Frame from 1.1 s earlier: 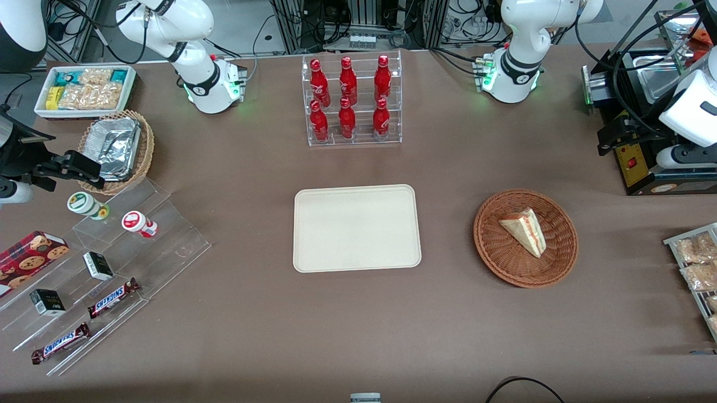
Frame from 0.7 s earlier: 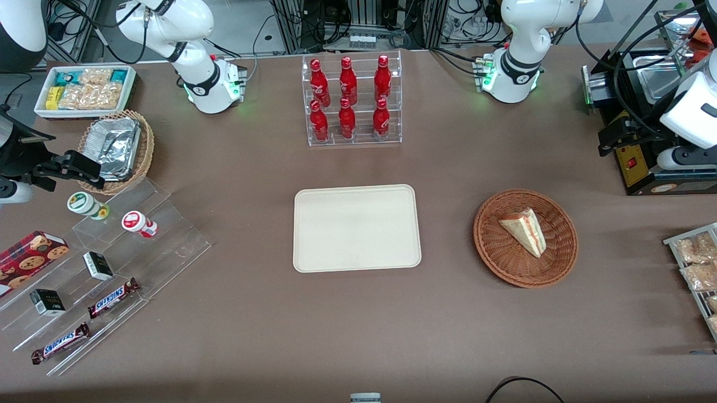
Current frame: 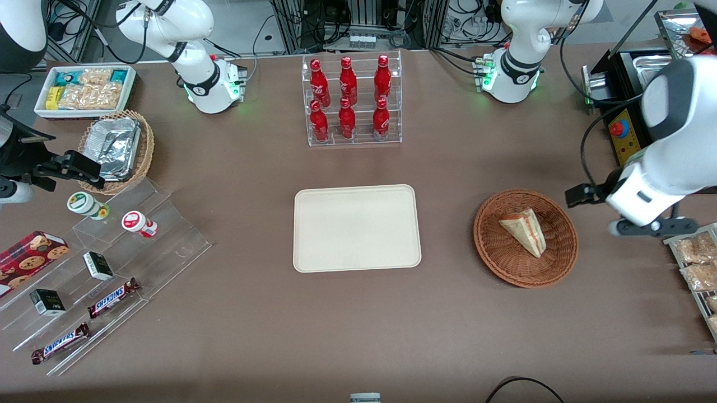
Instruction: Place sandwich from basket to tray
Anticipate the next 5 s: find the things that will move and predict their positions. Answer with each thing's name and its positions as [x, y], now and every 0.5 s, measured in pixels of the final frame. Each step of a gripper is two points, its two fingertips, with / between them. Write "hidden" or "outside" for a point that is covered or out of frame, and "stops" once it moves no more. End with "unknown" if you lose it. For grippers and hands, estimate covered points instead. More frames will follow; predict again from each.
wrapped triangular sandwich: [524, 231] [524, 231] [524, 231] [524, 231] [524, 231] [524, 232] [530, 232] [517, 224] [453, 212] [396, 211] [366, 216]
gripper: [571, 203]/[612, 202] [544, 230]/[577, 220] [532, 236]/[560, 222] [519, 235]/[545, 222] [511, 234]/[536, 221] [517, 232]/[529, 225] [526, 226]/[534, 222] [529, 220]/[534, 218] [445, 193]/[450, 192] [390, 199]/[396, 199] [362, 204]/[367, 204]

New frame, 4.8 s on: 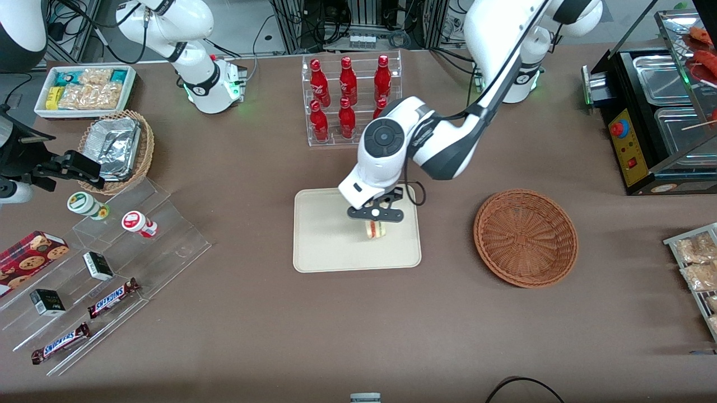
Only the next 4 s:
wrapped triangular sandwich: [374, 215] [357, 218] [352, 221] stops
gripper: [372, 203]/[377, 203] [355, 207]/[359, 208] [351, 213]/[356, 214] [337, 213]/[362, 216] [351, 215]/[386, 215] [446, 208]/[487, 202] [551, 178]/[595, 174] [561, 149]/[605, 145] [565, 167]/[610, 162]

